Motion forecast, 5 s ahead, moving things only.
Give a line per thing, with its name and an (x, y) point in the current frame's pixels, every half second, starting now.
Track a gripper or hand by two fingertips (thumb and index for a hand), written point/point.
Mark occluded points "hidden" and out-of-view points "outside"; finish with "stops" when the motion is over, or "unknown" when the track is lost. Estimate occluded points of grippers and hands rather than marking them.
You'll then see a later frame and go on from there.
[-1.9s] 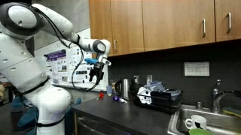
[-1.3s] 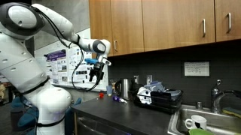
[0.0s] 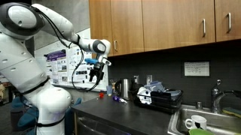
human hand: outside outside outside outside outside outside outside outside (152, 105)/(147, 113) (132, 101)/(130, 105) (121, 91)/(119, 91)
gripper: (97, 85)/(91, 82) (97, 85)/(91, 82) (97, 85)/(91, 82) (96, 86)/(90, 83) (97, 85)/(91, 82) (98, 84)/(92, 81) (101, 84)/(96, 82) (103, 85)/(99, 83) (107, 87)/(103, 84) (109, 87)/(105, 85) (111, 87)/(108, 85)

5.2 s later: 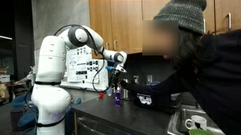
gripper: (112, 88)/(109, 86) (116, 91)/(113, 88) (120, 92)/(117, 89) (119, 92)/(117, 90) (119, 92)/(116, 90) (119, 92)/(116, 89) (119, 91)/(116, 89) stops

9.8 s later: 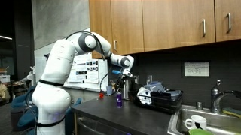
purple spray bottle: (119, 99) (119, 99) (119, 98) (119, 97) (118, 96) (118, 96) (118, 96) (118, 97) (119, 98) (117, 99) (113, 101)

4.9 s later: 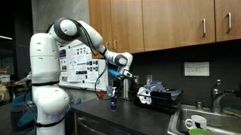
gripper: (115, 95)/(114, 93) (118, 81)/(114, 79) (119, 78)/(114, 74) (119, 77)/(114, 74) (119, 77)/(114, 74) (119, 77)/(114, 74) (119, 77)/(114, 74) (119, 77)/(114, 74) (121, 78)/(116, 75) (124, 77)/(118, 77) (124, 77)/(118, 77)

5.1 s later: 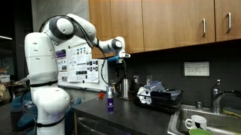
large white mug: hidden hidden hidden hidden hidden hidden hidden hidden (220, 119) (214, 114) (235, 111)
human hand: outside outside outside outside outside outside outside outside (218, 109)/(216, 118) (212, 105)/(218, 111) outside
gripper: (124, 77)/(118, 77) (124, 78)/(118, 77) (125, 79)/(119, 78) (128, 81)/(122, 80) (129, 90)/(123, 89) (129, 91)/(123, 89) (129, 91)/(123, 89) (129, 92)/(123, 90) (127, 94)/(121, 92) (125, 95)/(119, 93) (124, 90)/(117, 88)

